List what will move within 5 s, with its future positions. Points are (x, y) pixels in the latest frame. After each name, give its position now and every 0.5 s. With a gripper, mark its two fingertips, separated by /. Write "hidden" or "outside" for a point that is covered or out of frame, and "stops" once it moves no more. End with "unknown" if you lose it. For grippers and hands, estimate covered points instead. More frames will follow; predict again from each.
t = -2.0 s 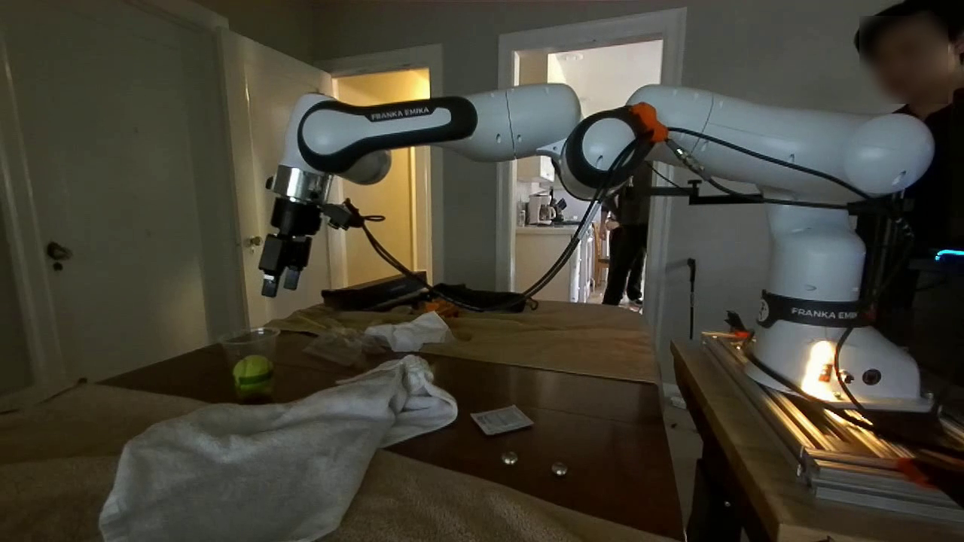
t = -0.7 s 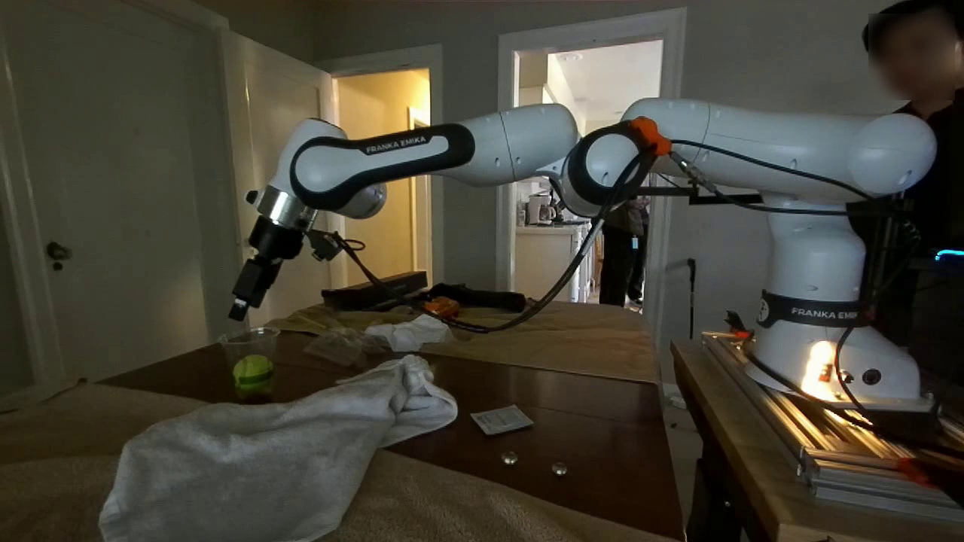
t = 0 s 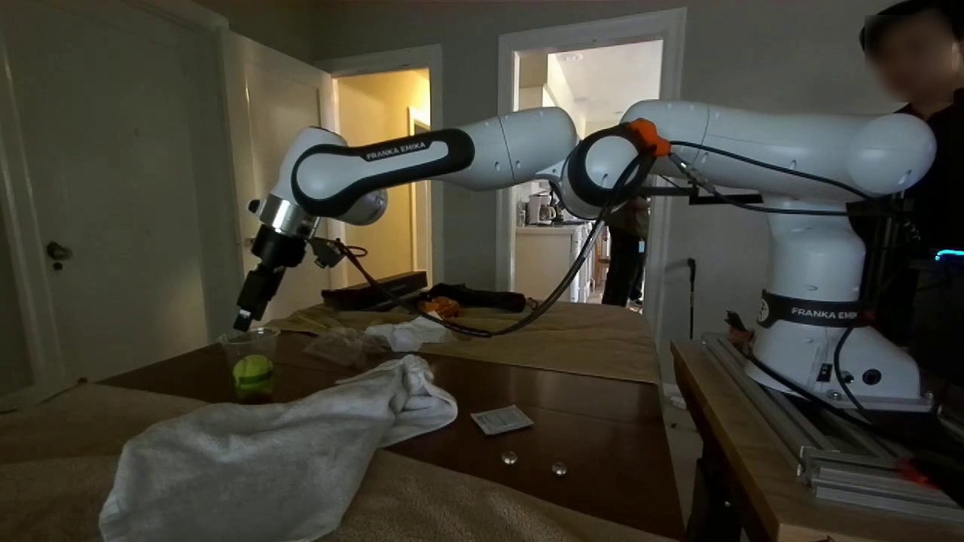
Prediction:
gripper: (256, 318)/(242, 329) (255, 322)/(245, 331) (262, 328)/(252, 337) (265, 341)/(256, 350) (267, 341)/(258, 350) (269, 347)/(262, 353) (273, 351)/(265, 359) (269, 348)/(262, 355) (255, 323)/(255, 323) (285, 291)/(281, 293) (339, 290)/(318, 298)

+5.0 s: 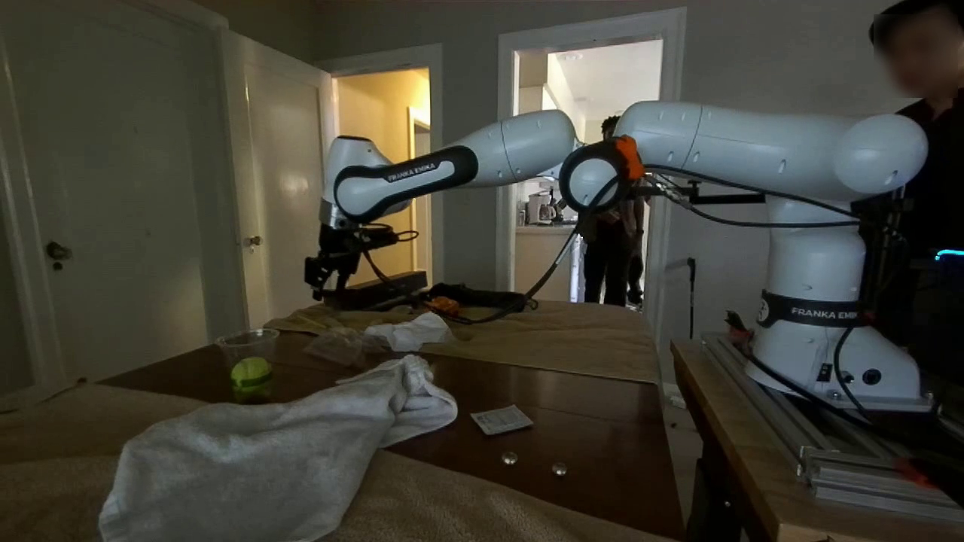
gripper: (339, 290)/(318, 298) (389, 313)/(357, 324) (421, 311)/(389, 321) (412, 307)/(381, 315) (388, 318)/(355, 327) (380, 321)/(346, 329) (384, 319)/(351, 327) (399, 313)/(366, 321) (407, 320)/(380, 328) (404, 331)/(391, 334) (399, 331)/(392, 333)

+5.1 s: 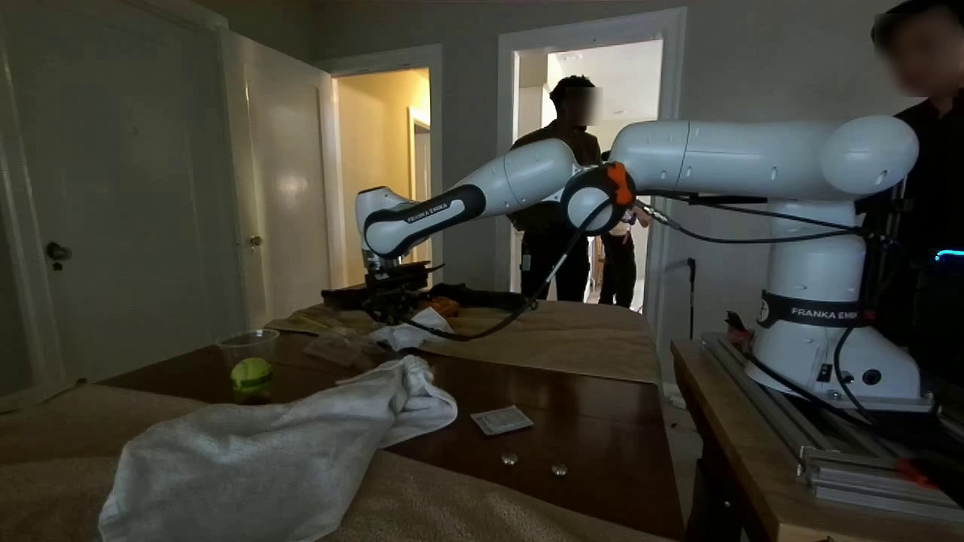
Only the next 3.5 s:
small green block: (393, 322) (356, 311) (322, 304) (290, 303) (258, 301) (256, 331) (259, 350) (259, 351)
gripper: (398, 330)/(391, 332) (363, 305)/(356, 307) (327, 299)/(319, 301) (282, 290)/(274, 293) (259, 299)/(251, 303) (267, 304)/(251, 313) (286, 293)/(252, 309) (313, 285)/(279, 298)

